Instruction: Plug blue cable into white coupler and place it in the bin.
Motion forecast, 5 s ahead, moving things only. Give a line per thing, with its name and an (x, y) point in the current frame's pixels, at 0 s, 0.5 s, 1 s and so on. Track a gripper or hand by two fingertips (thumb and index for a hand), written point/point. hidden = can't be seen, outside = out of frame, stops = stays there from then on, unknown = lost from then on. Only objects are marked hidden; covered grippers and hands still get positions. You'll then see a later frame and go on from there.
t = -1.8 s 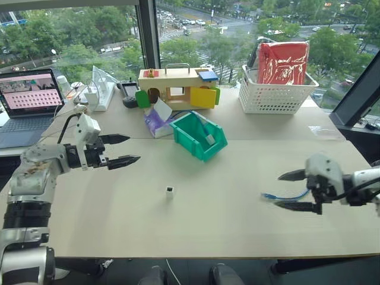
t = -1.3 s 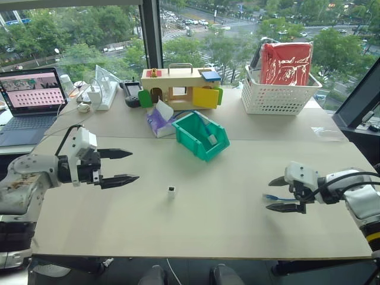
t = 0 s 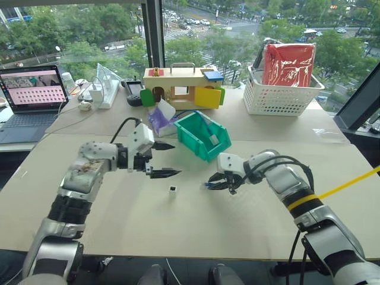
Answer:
blue network cable: (235, 180) (236, 180) (236, 180) (242, 178) (256, 178) (257, 182) (254, 183) (255, 183) (258, 178) (266, 161) (271, 142)
left gripper: (176, 147)/(182, 171) (202, 158)/(206, 182) (208, 176)/(209, 193) (218, 181)/(219, 188) (235, 183)/(236, 188) (236, 187)/(238, 191) (235, 188)/(236, 192) (235, 189)/(236, 192) (233, 182)/(238, 191) (211, 151)/(225, 166) (166, 134)/(183, 147)
right gripper: (208, 180)/(208, 188) (228, 160)/(224, 183) (258, 154)/(247, 176) (266, 168)/(251, 183) (251, 194)/(240, 196) (237, 192)/(233, 189) (237, 185)/(234, 179) (239, 185)/(236, 180) (243, 184)/(241, 181) (252, 168)/(250, 165) (256, 151)/(254, 148)
human hand: outside outside (3, 127)/(18, 124) (7, 126)/(22, 124) (7, 126)/(22, 124) (5, 124)/(19, 120) (7, 120)/(19, 114) (4, 124)/(18, 118) (2, 130)/(18, 126) (4, 129)/(20, 129) (5, 127)/(21, 127)

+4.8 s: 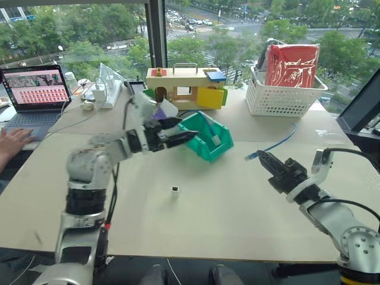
blue network cable: (274, 145) (267, 137) (267, 137) (266, 140) (266, 142) (260, 146) (252, 151) (235, 167) (225, 174) (225, 168) (222, 166)
white coupler: (175, 192) (179, 192) (179, 192) (178, 192) (178, 192) (185, 194) (199, 197) (203, 199) (205, 200) stops
left gripper: (183, 119)/(199, 132) (141, 157)/(159, 169) (157, 177)/(175, 191) (162, 183)/(183, 194) (168, 189)/(191, 198) (181, 191)/(193, 198) (199, 192)/(202, 201) (201, 197)/(204, 204) (203, 200)/(206, 206) stops
right gripper: (258, 153)/(256, 151) (252, 148)/(250, 145) (252, 148)/(250, 145) (251, 151)/(249, 148) (250, 153)/(248, 150) (245, 158)/(243, 155) (238, 163)/(236, 160) (222, 180)/(220, 177) (213, 189)/(211, 186) stops
human hand: (4, 129)/(19, 129) (8, 125)/(23, 124) (8, 126)/(23, 124) (6, 127)/(22, 125) (4, 129)/(21, 126) (4, 129)/(20, 126) (4, 128)/(19, 126) (2, 129)/(18, 126) (1, 132)/(14, 123) outside outside

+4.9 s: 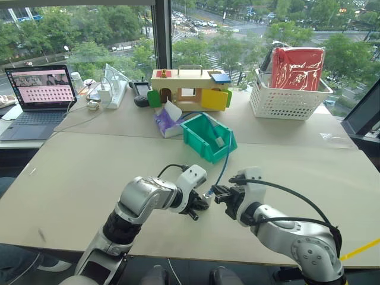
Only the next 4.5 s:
blue network cable: (224, 166) (217, 166) (217, 167) (218, 170) (222, 172) (241, 169) (248, 131) (221, 114) (206, 123) (205, 126)
white coupler: (207, 200) (208, 201) (210, 203) (211, 207) (212, 207) (226, 195) (228, 155) (218, 141) (217, 146) (218, 147)
left gripper: (205, 201)/(209, 206) (206, 201)/(210, 207) (207, 203)/(212, 208) (208, 207)/(213, 212) (210, 206)/(215, 211) (201, 200)/(212, 212) (185, 180)/(199, 196) (171, 169)/(186, 183) (167, 164)/(184, 178) (166, 160)/(183, 175)
right gripper: (214, 189)/(212, 186) (210, 192)/(208, 188) (211, 194)/(210, 191) (214, 198)/(212, 194) (218, 199)/(216, 196) (235, 187)/(234, 184) (239, 146)/(238, 142) (221, 119)/(216, 122) (237, 105)/(223, 111) (265, 115)/(246, 121)
human hand: outside outside outside (4, 178)/(11, 184) (2, 180)/(9, 187) (0, 184)/(5, 189) (1, 180)/(6, 184) outside outside outside

